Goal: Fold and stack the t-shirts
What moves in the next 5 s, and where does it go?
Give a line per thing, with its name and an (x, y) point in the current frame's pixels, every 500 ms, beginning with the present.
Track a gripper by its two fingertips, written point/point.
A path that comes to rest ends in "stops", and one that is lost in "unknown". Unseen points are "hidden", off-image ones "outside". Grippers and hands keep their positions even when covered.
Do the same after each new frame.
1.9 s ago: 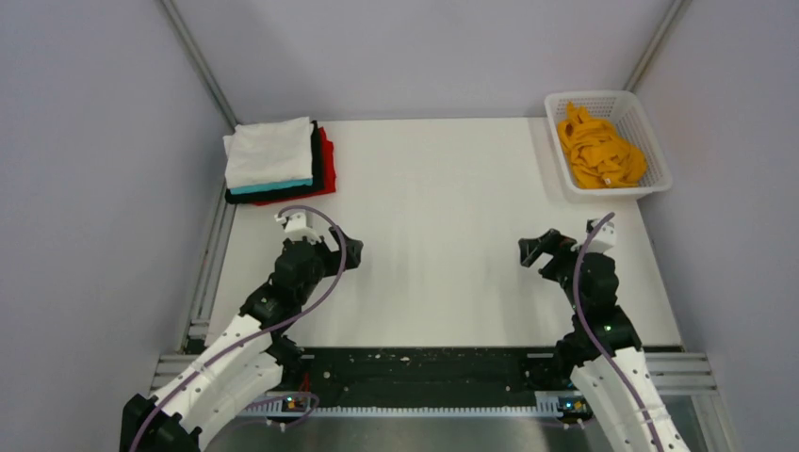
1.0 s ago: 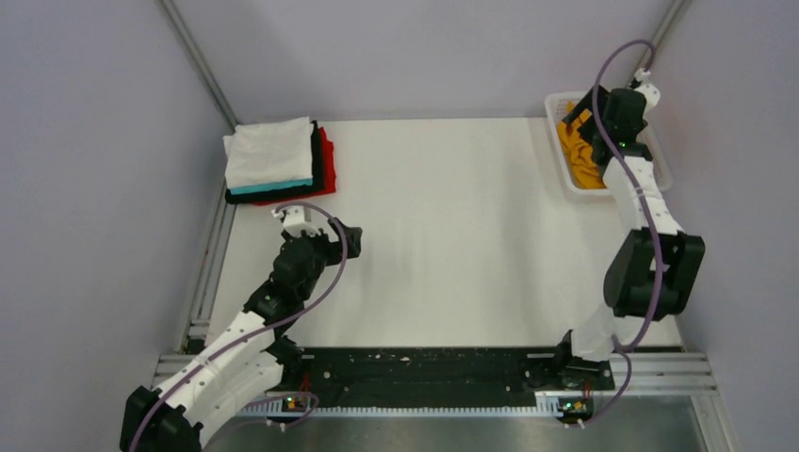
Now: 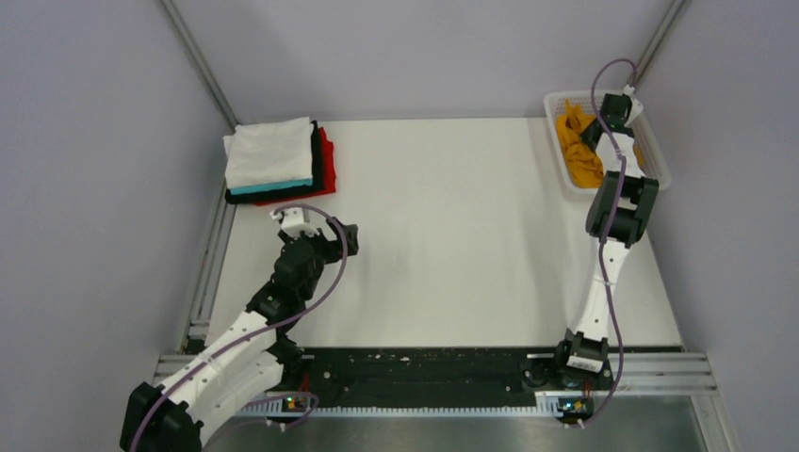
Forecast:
orange t-shirt: (598, 150) (590, 66) (511, 98) (464, 191) (444, 231) (444, 231) (444, 231) (450, 234) (459, 240) stops
robot's left gripper: (323, 232)/(355, 225) (322, 231)/(353, 224) (316, 240)/(346, 228) (318, 249)/(347, 236) (331, 256)/(361, 244) (328, 254)/(358, 241) (325, 254)/(356, 242) (332, 257)/(363, 246) (369, 213)/(400, 205) (396, 211)/(418, 209) (423, 215)/(423, 215)
robot's right gripper: (584, 140)/(585, 141) (629, 46)/(630, 46) (530, 38)/(531, 38) (487, 208)/(510, 218) (458, 225)/(488, 208) (440, 263)/(448, 233) (436, 236)/(437, 235) (494, 209)/(495, 209) (533, 228)/(533, 228) (526, 234)/(527, 234) (528, 233)/(528, 233)

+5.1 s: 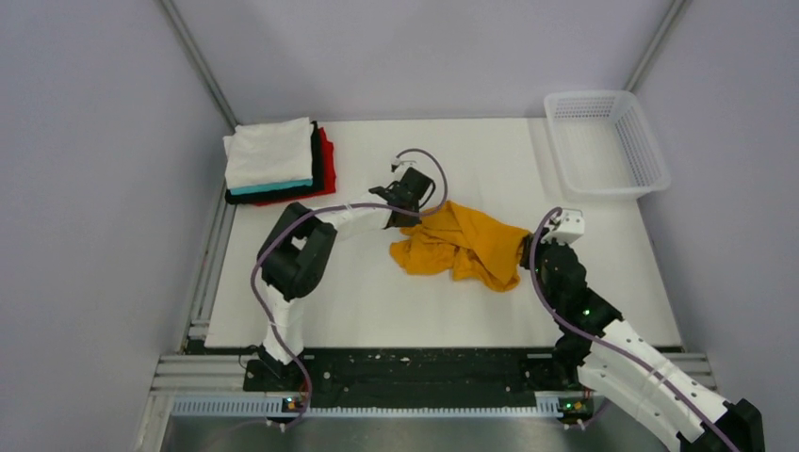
orange t-shirt: (462, 245) (460, 218) (458, 201) (447, 227) (436, 253) (431, 265) (431, 265) (434, 264) (443, 262) stops
robot's left gripper: (407, 219)/(407, 219) (355, 167)/(355, 167) (285, 134)/(285, 134) (268, 131)/(268, 131) (337, 124)/(337, 124) (330, 164)/(362, 157) (371, 196)/(402, 190) (382, 217)/(411, 210) (371, 217)/(398, 206) stops
robot's right gripper: (528, 233)/(529, 233) (520, 188)/(521, 188) (553, 139)/(554, 138) (558, 157)/(559, 155) (489, 136)/(489, 135) (465, 171)/(491, 172) (473, 215)/(506, 213) (467, 280)/(481, 279) (543, 253)/(555, 259) (560, 228)/(586, 240) (491, 266)/(514, 272)

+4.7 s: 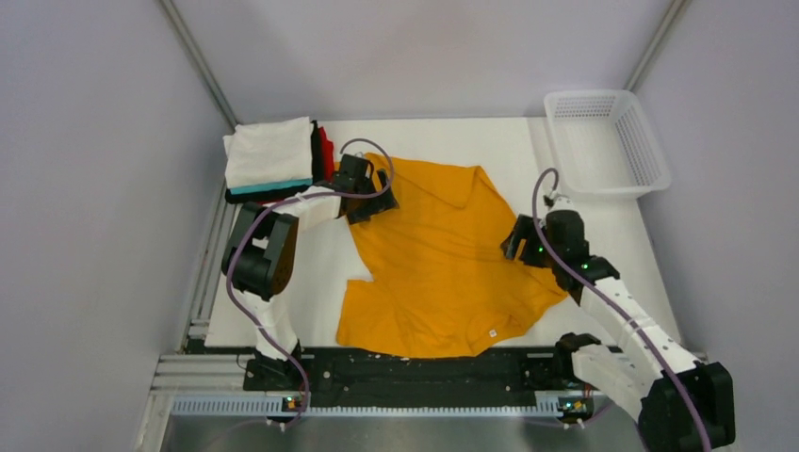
robot's left gripper: (369, 218)/(396, 207) (367, 219)/(395, 208) (366, 220)/(394, 209) (363, 221)/(392, 211) (361, 223)/(390, 213) (361, 223)/(390, 213) (361, 223)/(390, 214) (360, 224)/(390, 215) (369, 202)/(398, 194) (373, 241)/(401, 230) (390, 300)/(424, 298)
robot's right gripper: (504, 244)/(528, 250) (498, 254)/(522, 262) (520, 205)/(543, 217) (508, 222)/(530, 227) (518, 246)/(524, 248) (533, 242)/(533, 242) (543, 201)/(553, 200) (503, 199)/(540, 196) (468, 263)/(500, 270) (479, 212)/(510, 223) (476, 183)/(507, 189)

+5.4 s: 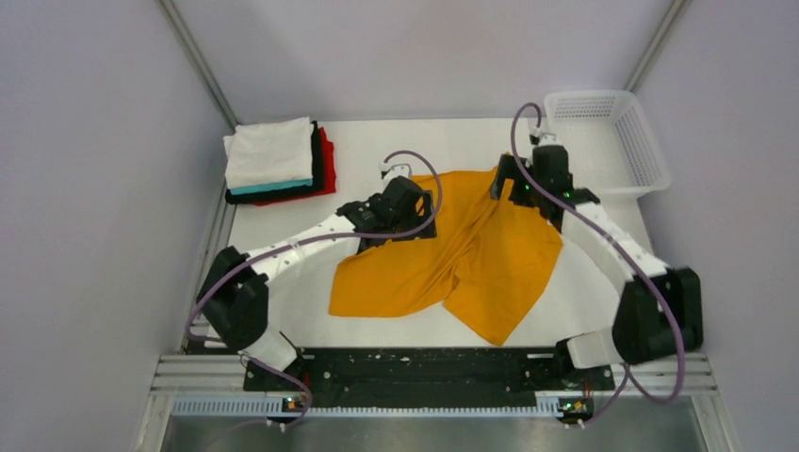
orange t-shirt: (457, 253) (459, 250) (458, 249) (455, 247) (452, 245) (446, 242) (440, 238) (446, 238) (453, 238) stops
robot's left gripper: (397, 231)/(432, 228) (424, 200)/(454, 201) (426, 205)/(444, 208) (424, 203)/(428, 204) (398, 190)/(398, 190) (327, 161)/(350, 160) (329, 174)/(362, 168) (348, 248)/(382, 241) (345, 242)/(377, 232) (347, 233)/(379, 224) (340, 265)/(373, 253)
robot's right gripper: (490, 189)/(524, 195) (487, 250)/(517, 257) (491, 247)/(522, 256) (492, 246)/(523, 255) (492, 245)/(523, 254) (492, 244)/(523, 253) (494, 245)/(526, 254) (483, 269)/(514, 276) (506, 263)/(537, 279) (522, 259)/(556, 275) (538, 234)/(568, 251)

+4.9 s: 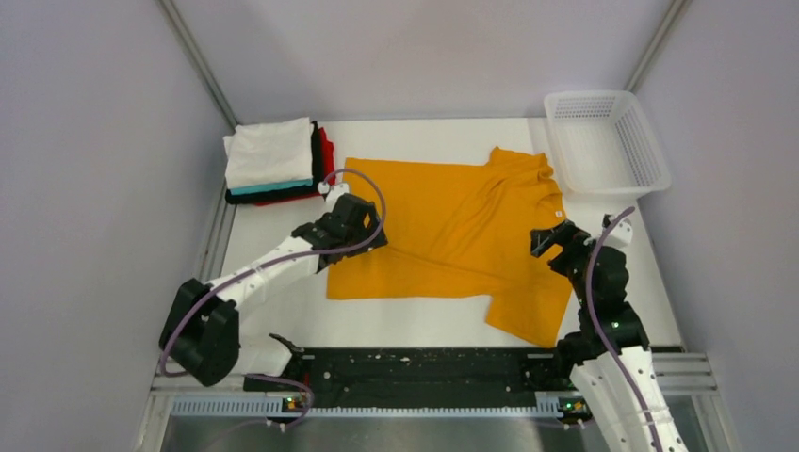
robot's left gripper: (348, 248)/(381, 237) (314, 312)/(342, 295) (327, 293)/(339, 285) (339, 281)/(339, 281) (317, 276)/(317, 276) (319, 281)/(319, 281) (321, 281)/(321, 281) (322, 281)/(322, 281) (323, 288)/(323, 288) (323, 297)/(323, 297) (326, 281)/(326, 281)
robot's right gripper: (534, 230)/(564, 245) (539, 246)/(571, 266) (538, 249)/(569, 268) (537, 251)/(569, 269) (503, 262)/(538, 270) (490, 328)/(521, 324) (506, 347)/(522, 346) (511, 341)/(512, 341) (516, 335)/(517, 335) (528, 346)/(529, 346) (516, 297)/(517, 297)

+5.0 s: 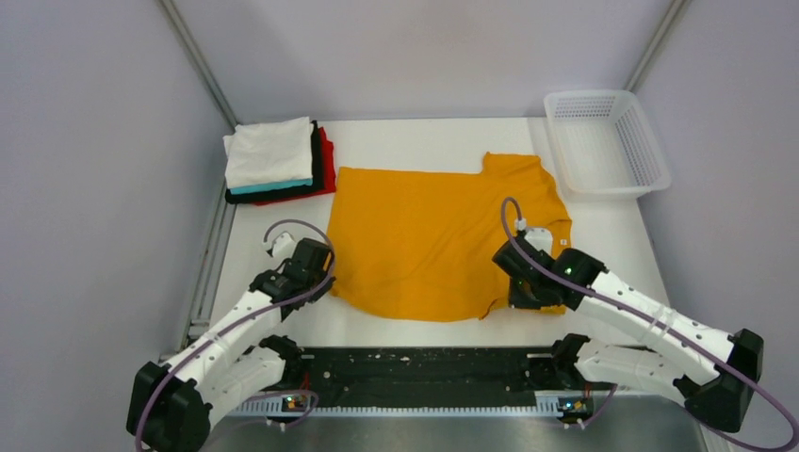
orange t-shirt: (451, 240) (451, 227) (452, 222) (452, 221) (452, 221) (452, 221) (452, 221) (451, 231) (454, 262) (454, 272) (454, 272)
robot's left gripper: (326, 282)/(326, 282) (326, 259)/(326, 259) (326, 244)/(326, 244) (309, 252)/(331, 225) (330, 240)/(359, 220) (345, 253)/(374, 237) (349, 237)/(378, 222) (351, 250)/(379, 234) (356, 298)/(383, 279) (337, 301)/(367, 282) (315, 233)/(344, 213)
robot's right gripper: (516, 299)/(517, 299) (517, 247)/(518, 247) (522, 224)/(523, 224) (507, 210)/(531, 214) (493, 224)/(527, 232) (486, 210)/(519, 217) (479, 215)/(512, 220) (473, 256)/(506, 260) (485, 290)/(519, 296) (492, 271)/(527, 279) (497, 235)/(534, 243)

